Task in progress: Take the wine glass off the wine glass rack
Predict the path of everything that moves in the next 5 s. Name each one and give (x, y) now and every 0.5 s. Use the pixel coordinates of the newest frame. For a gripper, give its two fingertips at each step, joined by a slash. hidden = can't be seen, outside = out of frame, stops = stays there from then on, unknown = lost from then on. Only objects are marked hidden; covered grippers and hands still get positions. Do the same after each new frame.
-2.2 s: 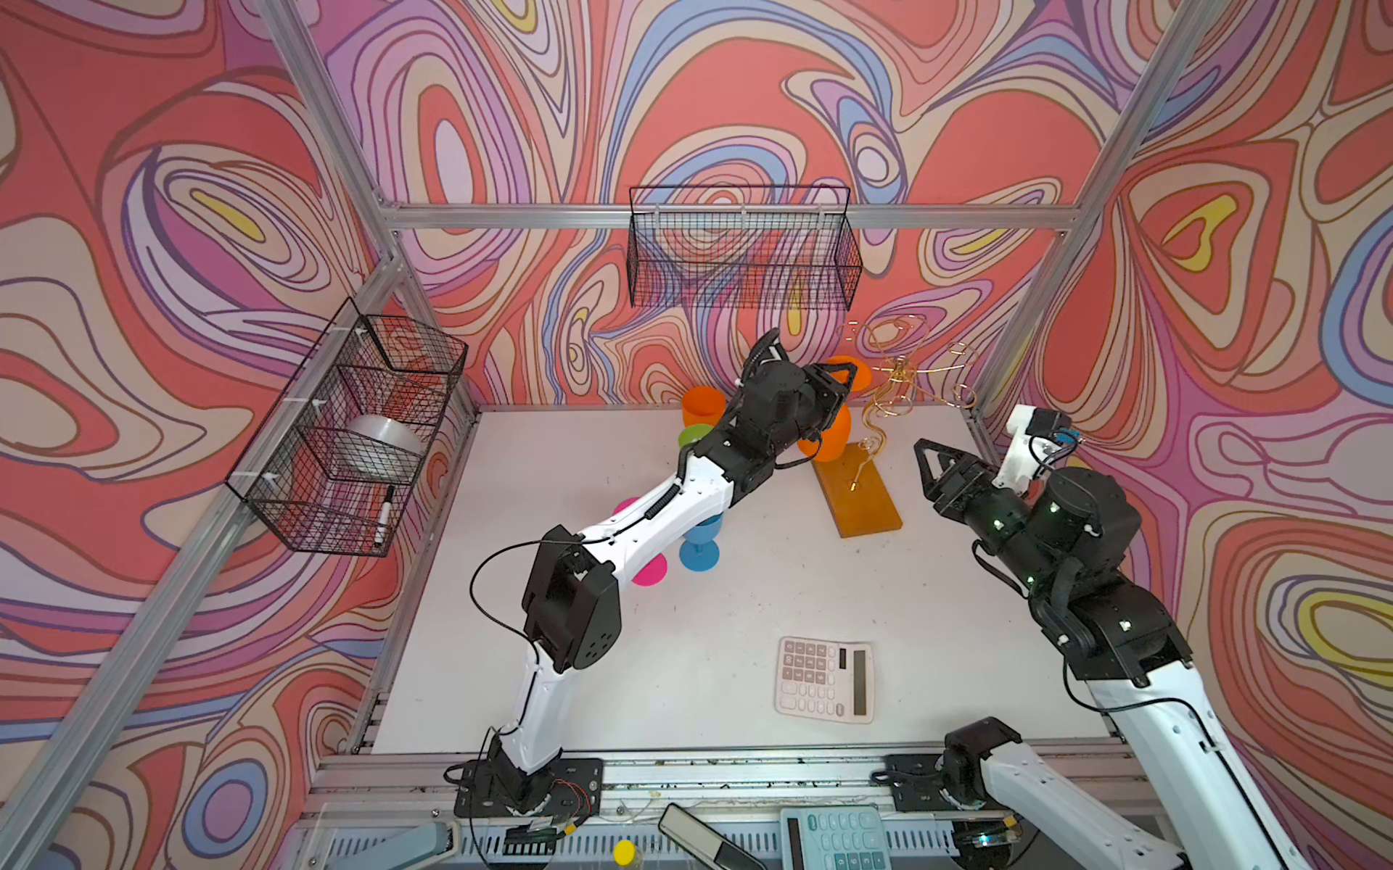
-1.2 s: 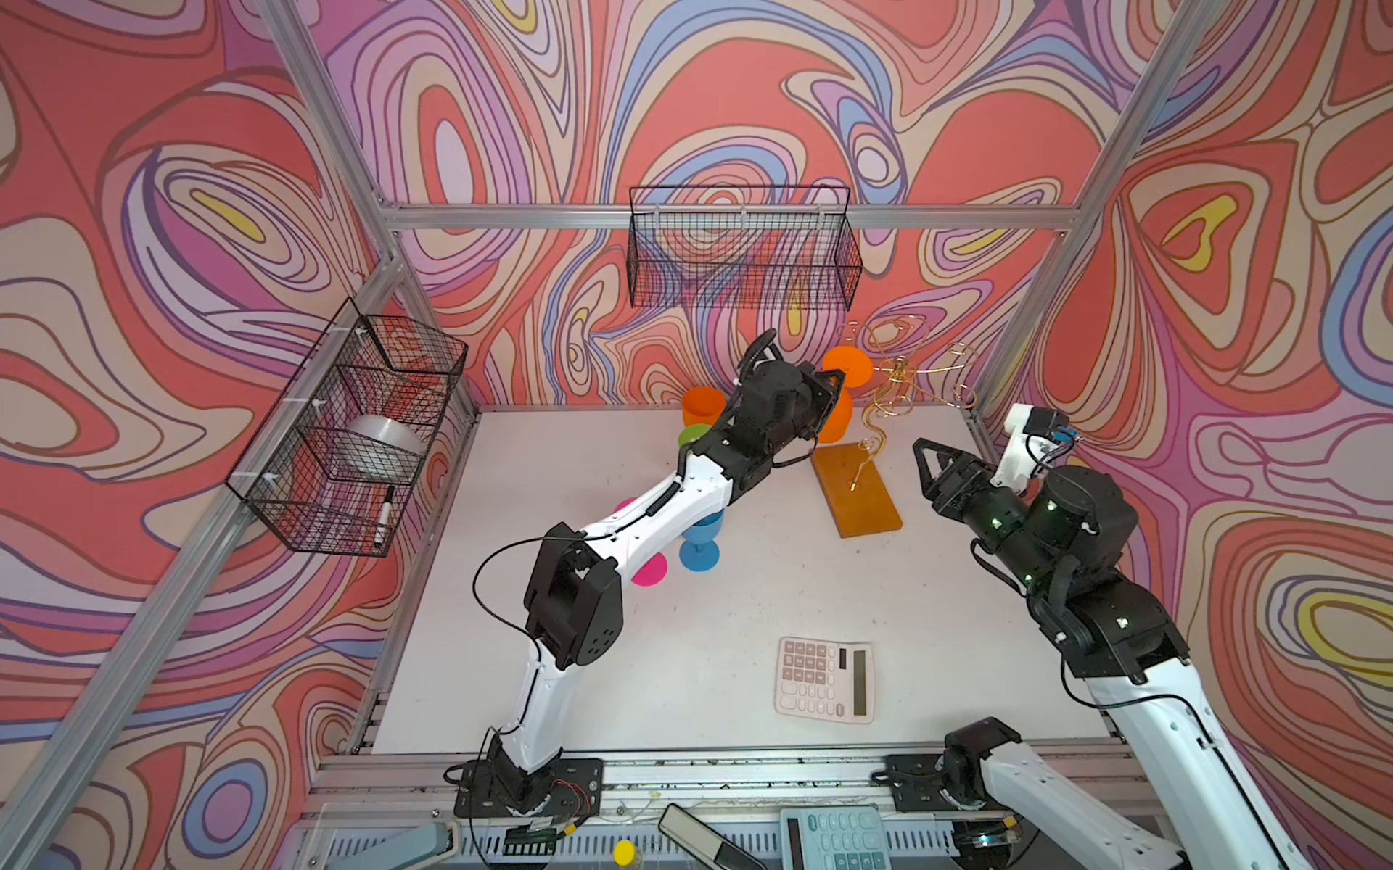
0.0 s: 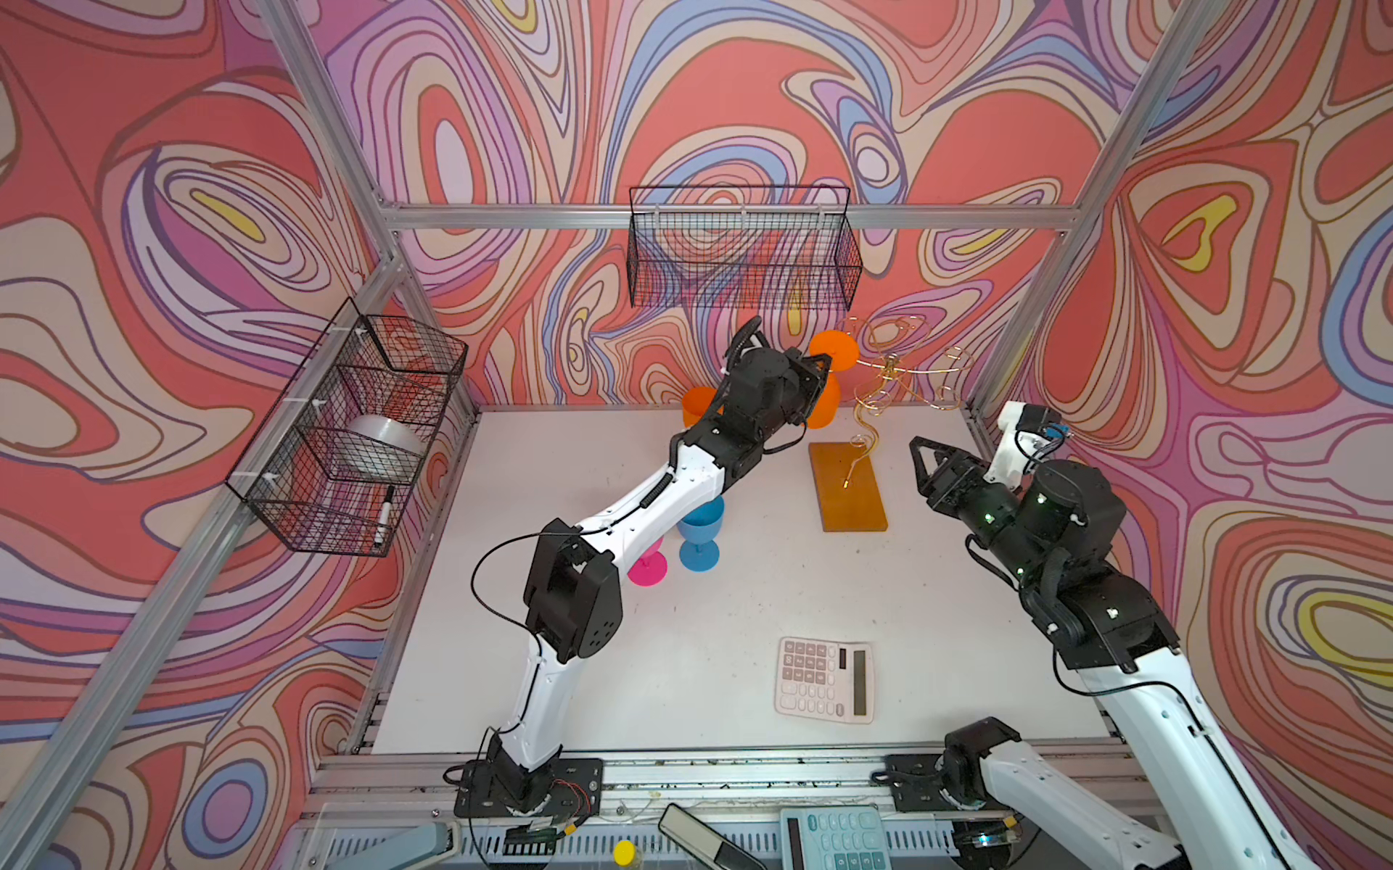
orange wine glass: (823, 381) (818, 389) (808, 381) (814, 365) (821, 365) (829, 370) (829, 391) (810, 398) (768, 405) (744, 407) (763, 410)
robot's left gripper: (828, 359)/(828, 358) (824, 368)/(824, 367) (812, 358)/(812, 357) (819, 341)/(820, 339) (826, 343)/(826, 342) (834, 347)/(835, 346) (834, 368)/(835, 367) (812, 376)/(813, 375) (772, 395)/(772, 395) (757, 431)/(758, 431) (785, 491)/(786, 493)
robot's right gripper: (915, 440)/(936, 450) (915, 438)/(936, 448) (912, 438)/(933, 447) (915, 439)/(936, 448) (918, 438)/(939, 448) (918, 438)/(939, 448) (919, 438)/(941, 448) (920, 439)/(942, 448) (909, 444)/(929, 453) (885, 442)/(898, 453) (858, 436)/(865, 453)

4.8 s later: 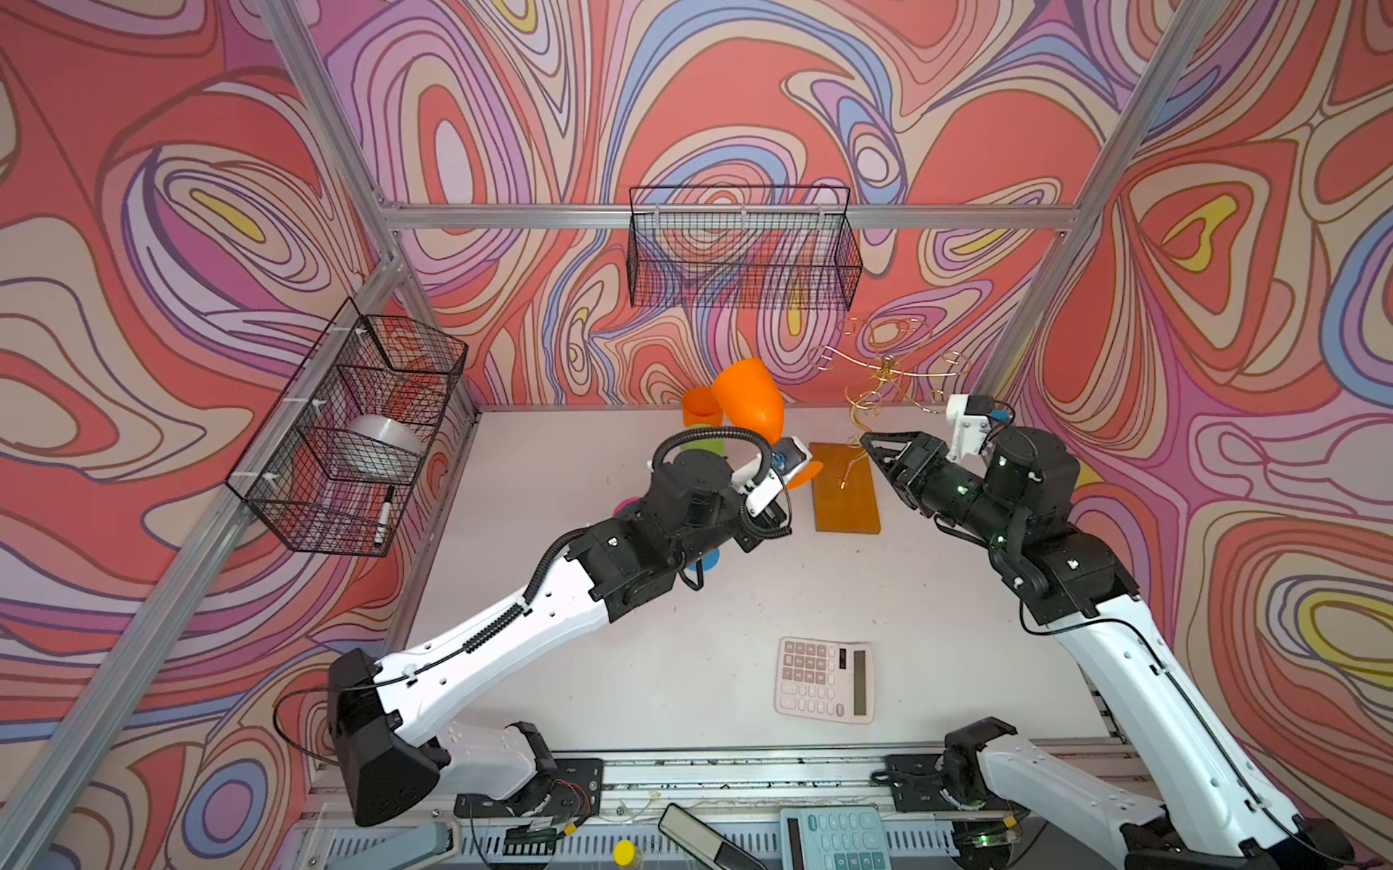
orange wine glass: (757, 415) (771, 402) (786, 394) (788, 400) (790, 407) (787, 420) (782, 433) (785, 444) (786, 448) (760, 435) (727, 419)
robot's left gripper: (784, 474)/(786, 476) (790, 472)/(791, 474) (802, 462)/(803, 464) (811, 466)/(812, 468) (804, 466)/(811, 479) (670, 425)/(721, 459) (716, 429)/(747, 465) (755, 438)/(778, 479) (772, 454)/(781, 471) (777, 464)/(778, 465) (754, 448)/(755, 450)
robot's right gripper: (865, 436)/(874, 450) (846, 439)/(852, 458) (831, 444)/(836, 463) (828, 448)/(829, 454) (832, 448)/(832, 448) (838, 446)/(838, 446) (842, 448)/(842, 448) (838, 450)/(838, 450) (838, 450)/(838, 450) (838, 451)/(838, 451) (839, 437)/(857, 451)

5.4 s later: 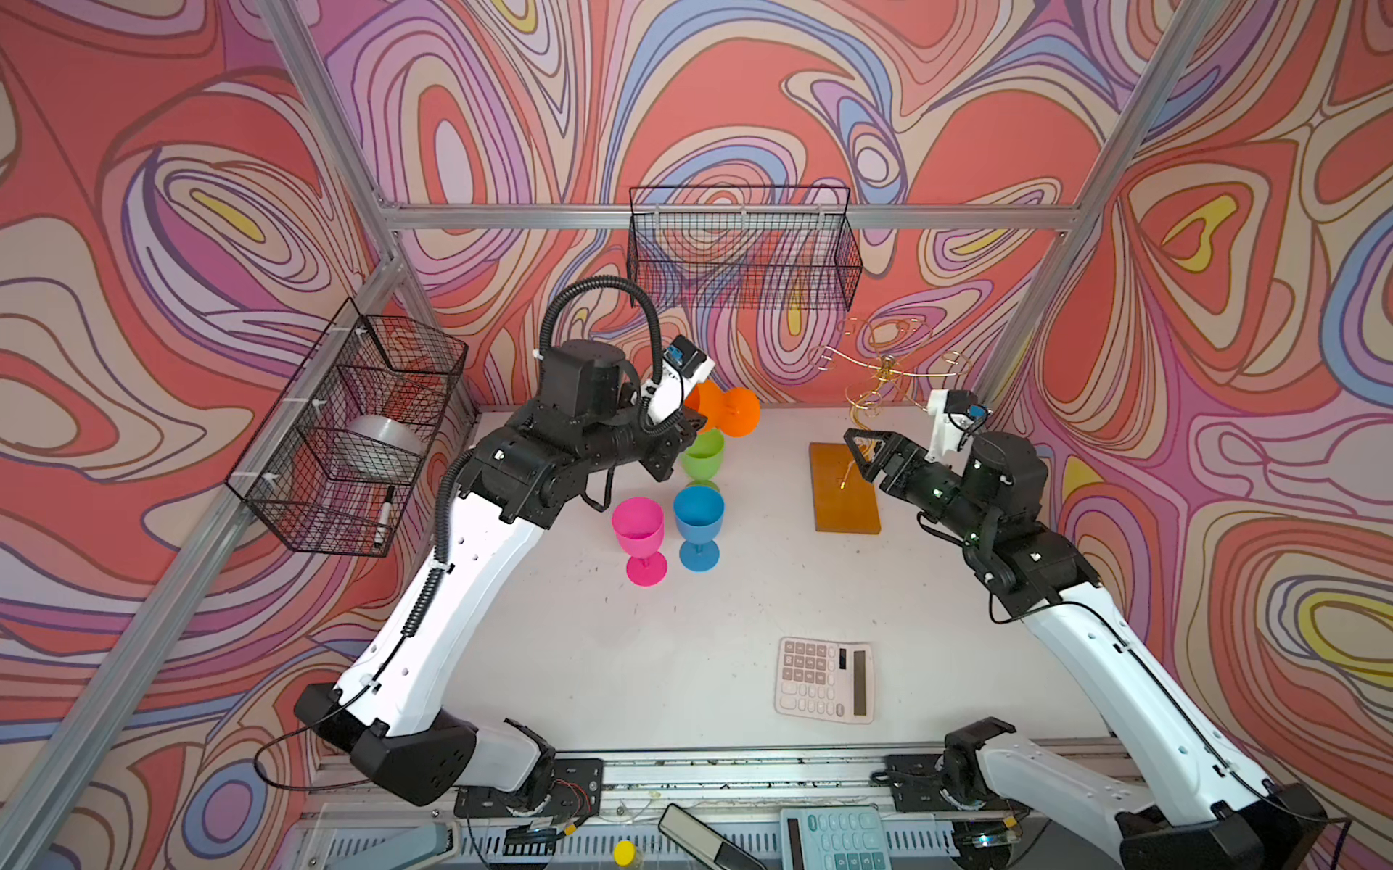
orange wine glass: (701, 407) (627, 394) (610, 408) (624, 422) (630, 445) (633, 461) stops
robot's left gripper: (702, 418)/(703, 419) (637, 402)/(639, 403) (624, 410)/(625, 410) (642, 419)/(643, 419) (652, 447)/(653, 448) (654, 461)/(655, 461) (640, 455)/(670, 466) (619, 429)/(670, 446) (583, 426)/(643, 441) (530, 464)/(597, 462) (489, 524)/(550, 502)
robot's right gripper: (848, 432)/(875, 446) (852, 429)/(882, 441) (850, 426)/(882, 436) (839, 432)/(873, 437) (837, 439)/(872, 443) (845, 440)/(884, 444) (847, 442)/(887, 446) (848, 435)/(889, 439) (884, 417)/(939, 424) (948, 445)/(1012, 469) (905, 514)/(961, 533)

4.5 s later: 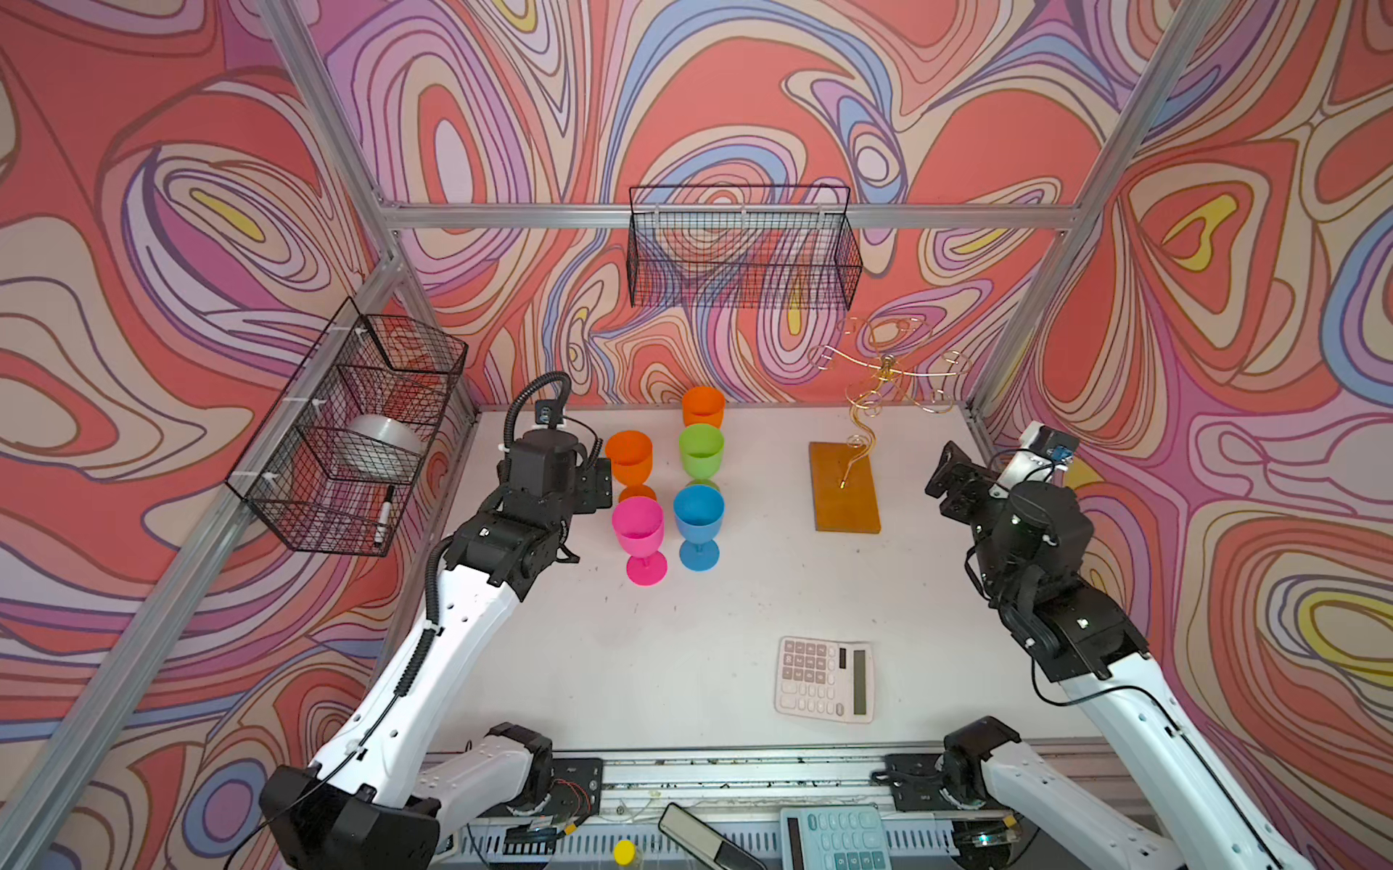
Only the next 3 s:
robot's left gripper: (530, 464)/(597, 462) (489, 524)/(550, 502) (480, 542)/(534, 515) (483, 549)/(534, 524) (503, 538)/(555, 522) (532, 536)/(583, 530) (530, 532)/(582, 527)
robot's right gripper: (948, 445)/(1012, 469) (905, 514)/(961, 533) (904, 507)/(956, 524) (897, 503)/(948, 517) (896, 494)/(945, 505) (891, 493)/(939, 503) (888, 505)/(938, 514)

